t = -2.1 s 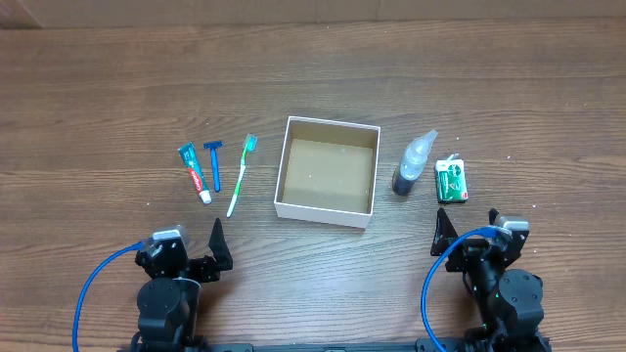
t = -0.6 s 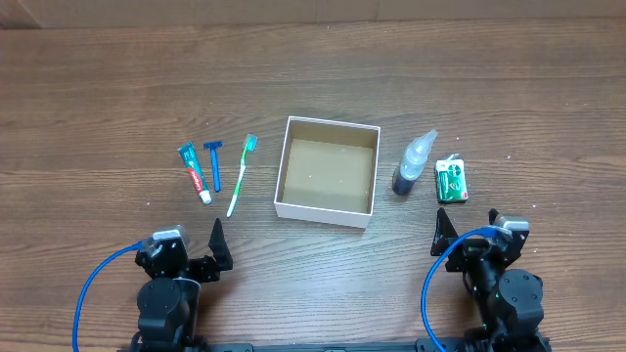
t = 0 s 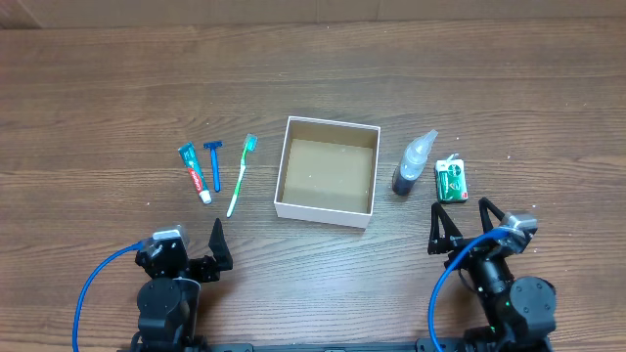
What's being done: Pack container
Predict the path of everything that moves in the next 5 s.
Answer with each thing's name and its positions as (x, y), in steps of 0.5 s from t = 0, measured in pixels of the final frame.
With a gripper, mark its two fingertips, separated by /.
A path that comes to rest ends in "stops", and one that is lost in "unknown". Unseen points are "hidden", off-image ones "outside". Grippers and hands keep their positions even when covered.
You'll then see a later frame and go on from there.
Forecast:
clear bottle with dark liquid: (413, 164) (413, 164) (413, 164) (415, 167) (418, 171) (407, 172) (357, 167) (361, 149) stops
robot's right gripper: (436, 206)/(484, 201) (431, 148)/(483, 148) (399, 138)/(447, 153) (405, 146)/(436, 157) (412, 156)/(431, 162) (415, 131)/(437, 136) (351, 148)/(373, 148) (349, 144)/(395, 145) (446, 123)/(499, 139) (433, 180)/(478, 185) (439, 182)/(464, 185)

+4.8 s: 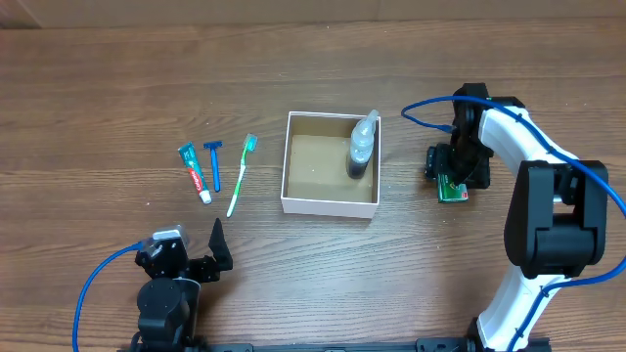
green soap packet: (451, 181) (441, 171) (388, 169) (330, 168) (314, 169) stops
small toothpaste tube: (195, 172) (195, 172) (195, 172) (195, 172) (195, 172) (195, 172) (195, 172) (195, 172) (191, 179) (253, 147) (318, 133)
robot's left gripper: (166, 228)/(216, 221) (166, 228)/(216, 221) (166, 228)/(216, 221) (166, 228)/(216, 221) (165, 225)/(215, 217) (157, 213)/(209, 203) (148, 143)/(199, 130) (171, 186)/(207, 171) (190, 179)/(197, 176) (225, 122)/(231, 121) (298, 127)/(321, 128)
robot's right gripper: (435, 182)/(467, 185) (437, 173)/(462, 175) (326, 174)/(352, 165) (309, 179)/(341, 166) (440, 139)/(496, 152) (498, 128)/(542, 161) (494, 129)/(537, 162) stops

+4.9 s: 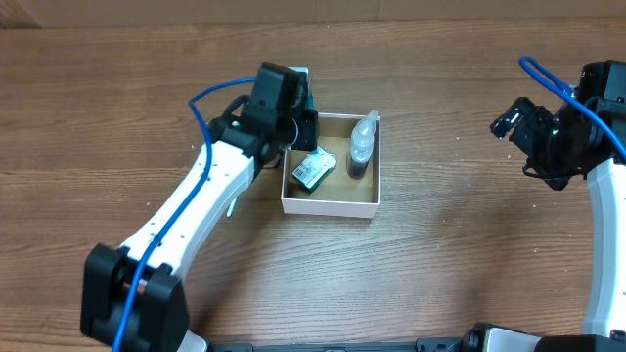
small toothpaste tube: (311, 122) (348, 177) stops
blue razor: hidden (215, 164) (215, 164) (236, 148) (257, 132) (303, 151) (297, 161) stops
green and white toothbrush: (242, 175) (242, 175) (242, 175) (242, 175) (242, 175) (242, 175) (242, 175) (239, 176) (244, 161) (293, 151) (330, 159)
robot's left gripper: (304, 124)/(316, 124) (217, 138)/(256, 129) (204, 167)/(232, 159) (218, 166)/(219, 166) (251, 125)/(251, 125) (285, 148)/(318, 153) (213, 141)/(248, 142) (234, 165)/(246, 166) (242, 171)/(243, 171) (309, 135)/(312, 136) (294, 150)/(316, 155)

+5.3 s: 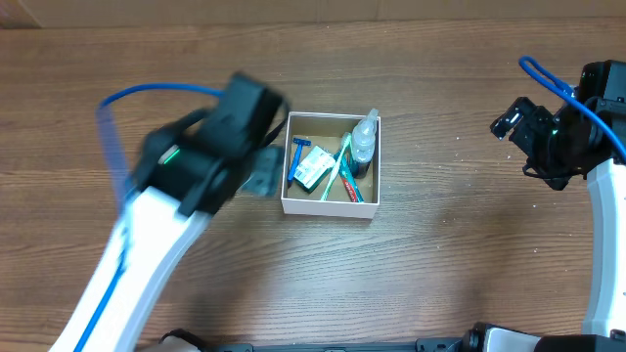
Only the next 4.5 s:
robot's left gripper: (224, 153)/(271, 164) (127, 233)/(202, 247) (147, 224)/(208, 225) (185, 232)/(235, 238) stops
robot's right gripper: (494, 129)/(536, 162) (494, 129)/(536, 162) (494, 129)/(536, 162) (494, 129)/(536, 162) (494, 129)/(536, 162) (512, 125)/(559, 158) (562, 127)/(616, 165) (492, 206)/(534, 230) (486, 212)/(527, 234) (486, 212)/(527, 234)

